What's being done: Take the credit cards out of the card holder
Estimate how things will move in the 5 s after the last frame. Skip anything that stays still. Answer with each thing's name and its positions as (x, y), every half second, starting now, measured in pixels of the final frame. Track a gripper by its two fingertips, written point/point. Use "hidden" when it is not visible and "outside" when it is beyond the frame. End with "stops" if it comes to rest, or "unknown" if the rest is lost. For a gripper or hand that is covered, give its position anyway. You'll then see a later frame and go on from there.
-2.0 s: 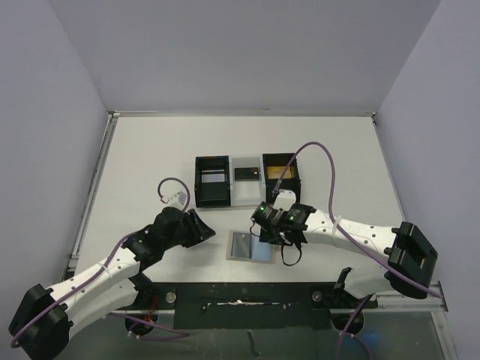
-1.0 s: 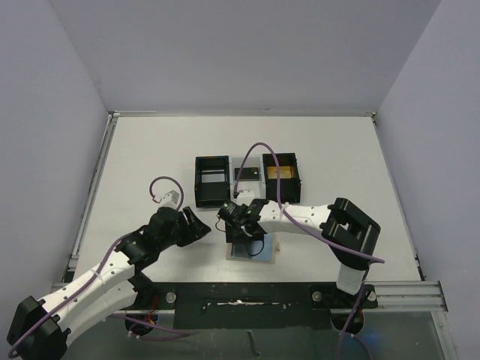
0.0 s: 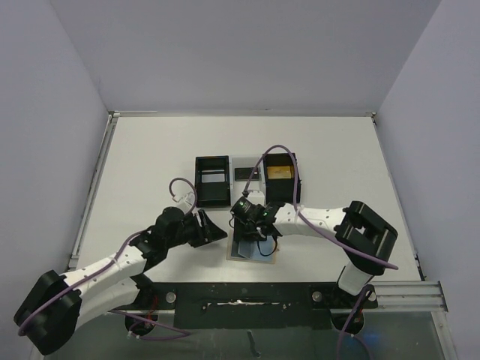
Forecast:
black credit card: (245, 245) (246, 245) (248, 245) (252, 245) (256, 246) (260, 246) stops
robot's left gripper: (220, 237)/(227, 235) (228, 246)/(233, 245) (237, 250)/(243, 250) (247, 248)/(252, 248) (263, 242)/(267, 243) (252, 240)/(258, 241) (250, 242)/(255, 241) (254, 245)/(257, 245) stops
robot's right gripper: (237, 239)/(249, 239) (237, 238)/(248, 239) (237, 238)/(248, 239) (235, 236)/(250, 238) (252, 224)/(272, 228) (260, 225)/(269, 228) (260, 238)/(266, 240) (261, 239)/(267, 242) stops

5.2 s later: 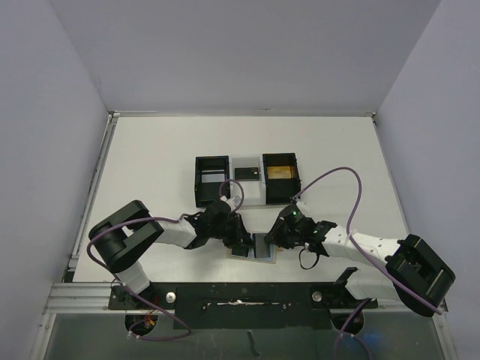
robot's left gripper: (255, 246)/(255, 246) (255, 246)/(255, 246) (253, 242)/(253, 242) (247, 240)/(253, 239) (247, 241)/(253, 239) (252, 242)/(258, 241) (256, 244)/(261, 242) (257, 245)/(257, 245) (255, 243)/(256, 243) (252, 238)/(252, 238) (247, 240)/(253, 239)

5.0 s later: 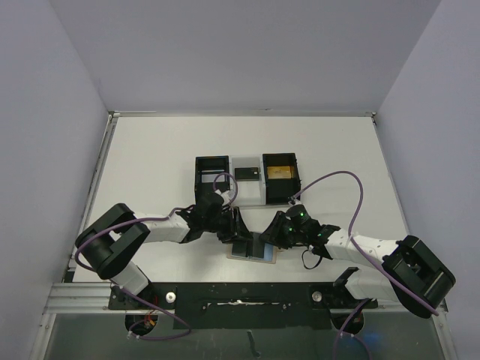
black credit card: (256, 245) (257, 245) (254, 243) (249, 241) (247, 238) (245, 236) (240, 228) (237, 220) (242, 221) (248, 220) (251, 209)
robot's left gripper: (247, 240)/(252, 239) (255, 243)/(255, 243) (251, 240)/(251, 240) (246, 237)/(246, 237) (247, 239)/(248, 239) (246, 242)/(246, 242) (239, 229)/(239, 229) (230, 222)/(230, 222) (240, 219)/(240, 219) (240, 223)/(241, 226) (203, 205)/(217, 205)
robot's right gripper: (260, 238)/(264, 241) (260, 239)/(265, 241) (262, 238)/(267, 241) (259, 228)/(265, 231) (255, 240)/(259, 242) (254, 240)/(258, 242) (251, 222)/(259, 224) (250, 216)/(261, 217) (244, 223)/(247, 218) (246, 221)/(246, 221) (256, 213)/(256, 213)

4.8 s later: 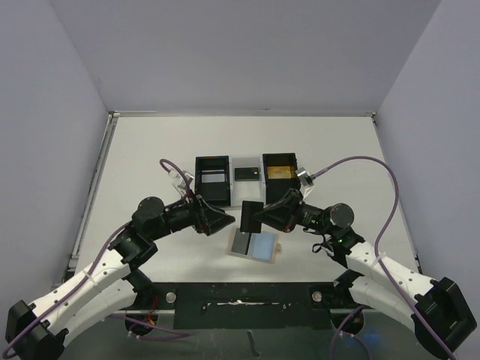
black credit card: (251, 217) (251, 200) (251, 184) hidden hidden hidden hidden (247, 175) stops
robot's left gripper: (226, 212)/(234, 217) (191, 210)/(209, 208) (176, 206)/(194, 200) (165, 201)/(182, 194) (159, 198)/(177, 192) (159, 197)/(177, 192) (160, 197)/(178, 192) (160, 198)/(179, 193) (161, 198)/(179, 192) (160, 197)/(178, 191) (170, 195)/(183, 191)
robot's right gripper: (253, 215)/(253, 215) (255, 211)/(255, 211) (257, 179)/(257, 179) (246, 176)/(246, 176) (247, 173)/(247, 173) (246, 172)/(246, 171) (248, 179)/(249, 174) (245, 176)/(247, 170) (253, 148)/(272, 139) (279, 175)/(295, 179) (259, 211)/(270, 217)

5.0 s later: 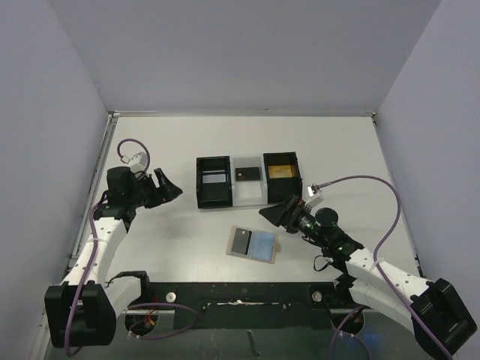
robot's left gripper: (168, 195)/(181, 190) (212, 215)/(220, 216) (228, 228)/(234, 228) (230, 231)/(235, 231) (233, 238)/(239, 238) (233, 246)/(236, 246) (234, 247)/(235, 247) (233, 247)/(235, 247) (231, 247)/(234, 246) (237, 236)/(241, 236) (236, 242)/(238, 242)
robot's right gripper: (261, 210)/(272, 216) (251, 231)/(261, 238) (248, 229)/(255, 234) (243, 236)/(248, 239) (246, 237)/(251, 240) stops

